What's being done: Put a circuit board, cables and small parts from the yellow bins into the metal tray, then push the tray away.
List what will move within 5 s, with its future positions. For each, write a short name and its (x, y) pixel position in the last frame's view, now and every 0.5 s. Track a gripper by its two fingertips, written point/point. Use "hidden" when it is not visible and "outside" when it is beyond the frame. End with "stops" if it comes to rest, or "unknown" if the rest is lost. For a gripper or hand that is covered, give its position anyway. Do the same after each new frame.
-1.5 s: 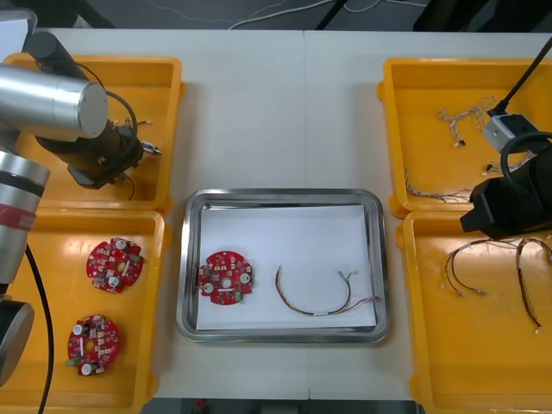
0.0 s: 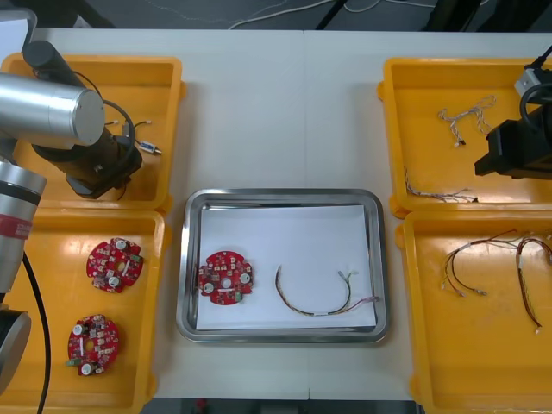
small yellow solenoid with wires: (116, 176) (111, 174) (105, 172) (119, 176) (147, 184) hidden hidden hidden hidden hidden hidden
white twisted cable: (439, 192) (439, 192) (439, 192) (439, 192) (439, 192) (439, 193) (440, 193) (441, 193) (442, 189) (450, 175) (455, 168)
robot's left gripper: (126, 180)/(121, 184) (118, 174)/(112, 178) (102, 172)/(95, 175) (123, 160)/(116, 163) (157, 180)/(150, 181) (180, 206)/(173, 207) (201, 227)/(193, 228) (217, 243)/(210, 244) (225, 243)/(218, 244) (225, 242)/(219, 243) (229, 239)/(222, 240)
robot's right gripper: (476, 171)/(508, 175) (461, 159)/(490, 163) (451, 167)/(479, 169) (461, 176)/(488, 179) (452, 182)/(478, 186) (452, 190)/(478, 194) (450, 192)/(474, 196) (454, 192)/(455, 193) (451, 174)/(451, 174) (465, 152)/(465, 152) (472, 147)/(475, 148)

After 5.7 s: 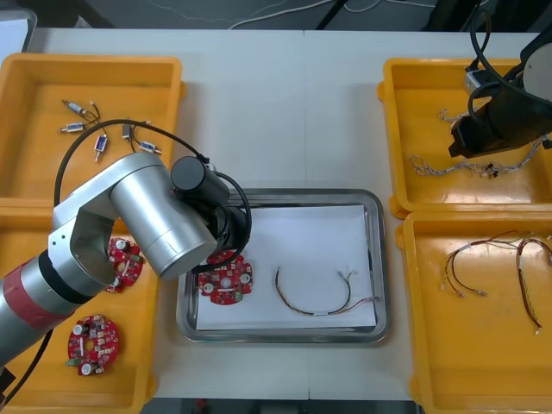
white twisted cable: (455, 167) (455, 167) (455, 167) (455, 167) (455, 167) (455, 167) (455, 167) (454, 168) (454, 169) (454, 167) (459, 152)
robot's left gripper: (238, 235)/(212, 239) (231, 217)/(203, 222) (201, 181)/(173, 192) (157, 158)/(128, 172) (119, 150)/(88, 159) (100, 151)/(70, 155) (90, 140)/(60, 144) (87, 120)/(57, 123) (86, 122)/(56, 124) (86, 127)/(57, 128) (97, 132)/(69, 132)
robot's right gripper: (451, 153)/(476, 149) (443, 163)/(462, 151) (449, 162)/(460, 142) (463, 168)/(467, 145) (454, 178)/(457, 156) (449, 175)/(452, 152) (449, 176)/(452, 153) (450, 181)/(452, 163) (449, 174)/(449, 173) (448, 172)/(448, 171) (459, 157)/(459, 156)

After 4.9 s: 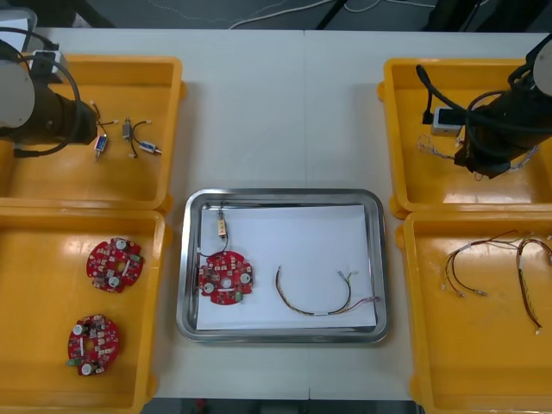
small blue solenoid with wires: (101, 143) (101, 143) (101, 143) (101, 143) (101, 143) (101, 143) (101, 143) (101, 143) (101, 147) (97, 151) (93, 153)
white twisted cable: (456, 157) (468, 134) (449, 131) (424, 136) (374, 174) (353, 193) (340, 209) (327, 224) stops
robot's left gripper: (94, 132)/(66, 131) (97, 143)/(70, 143) (100, 147)/(75, 147) (106, 142)/(81, 142) (115, 140)/(92, 140) (119, 143)/(96, 143) (115, 144)/(94, 143) (107, 139)/(94, 138) (103, 141)/(99, 141) (119, 145)/(96, 145) (106, 154)/(83, 153)
robot's right gripper: (456, 163)/(456, 163) (472, 140)/(472, 139) (470, 135)/(470, 134) (426, 146)/(426, 145) (374, 179)/(374, 179) (346, 226)/(346, 225) (325, 228)/(325, 228) (325, 237)/(325, 236) (324, 253)/(324, 229) (317, 254)/(319, 228) (326, 249)/(329, 223)

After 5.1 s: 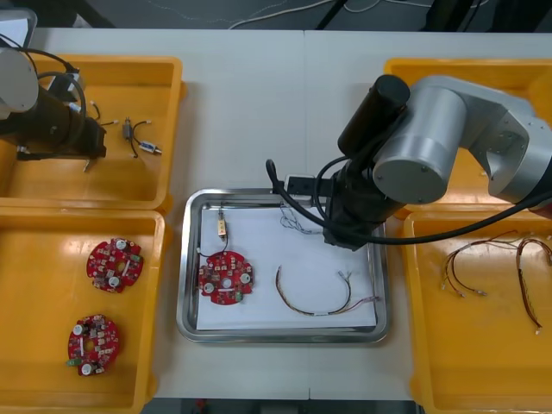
robot's left gripper: (103, 153)/(80, 152) (102, 147)/(80, 146) (110, 148)/(89, 146) (110, 150)/(89, 149) (101, 160)/(94, 158) (101, 160)/(93, 159) (93, 160)/(85, 158) (111, 160)/(102, 160) (149, 178)/(140, 177) (182, 197)/(172, 197) (218, 212)/(208, 212)
robot's right gripper: (327, 239)/(330, 213) (347, 207)/(359, 184) (384, 168)/(408, 155) (443, 166)/(474, 161) (485, 169)/(518, 172) (512, 198)/(546, 205) (522, 237)/outside (526, 240)/outside (513, 228)/(546, 231) stops

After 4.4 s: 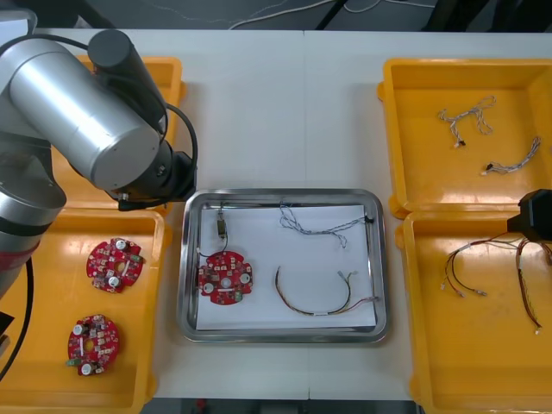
robot's left gripper: (174, 193)/(164, 193) (211, 209)/(202, 208) (236, 221)/(227, 220) (240, 226)/(232, 225) (243, 234)/(234, 233) (243, 237)/(234, 236) (252, 237)/(225, 236) (249, 238)/(222, 238) (231, 222)/(202, 224) (177, 183)/(146, 188) (123, 167)/(89, 173)
robot's right gripper: (510, 228)/(543, 231) (510, 228)/(543, 231) (510, 228)/(543, 231) (510, 228)/(543, 231) (510, 228)/(543, 231) (510, 228)/(543, 231) (510, 228)/(543, 231) (510, 228)/(543, 231) (509, 229)/(541, 232) (474, 234)/(504, 234) (421, 250)/(449, 238)

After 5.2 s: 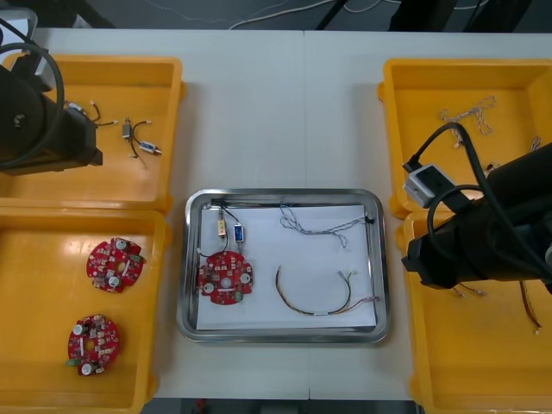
small yellow solenoid with wires: (221, 230) (221, 230) (221, 230) (221, 230) (221, 230) (221, 230) (221, 230) (221, 230) (219, 225) (213, 205) (216, 188)
small blue solenoid with wires: (236, 229) (236, 229) (236, 229) (236, 229) (236, 229) (236, 229) (236, 229) (236, 229) (234, 225) (229, 205) (231, 188)
white twisted cable: (323, 226) (323, 226) (323, 226) (323, 226) (323, 226) (323, 226) (323, 226) (323, 226) (320, 220) (313, 201) (316, 186)
metal tray lined with paper: (283, 266) (283, 266) (283, 266) (283, 266) (283, 266) (283, 266) (283, 266) (283, 265) (280, 260) (273, 238) (275, 222)
red circuit board: (226, 278) (226, 278) (226, 278) (226, 278) (226, 278) (226, 278) (226, 278) (226, 277) (224, 272) (218, 251) (219, 232)
multicoloured cable: (323, 298) (323, 298) (323, 298) hidden (323, 298) (323, 298) (323, 298) (322, 297) (319, 290) (312, 267) (313, 252)
robot's left gripper: (99, 161)/(65, 166) (69, 183)/(35, 185) (65, 188)/(31, 191) stops
robot's right gripper: (405, 264)/(431, 249) (365, 290)/(380, 264) (323, 298)/(331, 268) (293, 319)/(295, 288) (282, 341)/(281, 308) (290, 350)/(288, 318) (282, 353)/(280, 322) (280, 354)/(279, 323) (279, 340)/(278, 328) (271, 313)/(271, 303) (269, 294)/(270, 284)

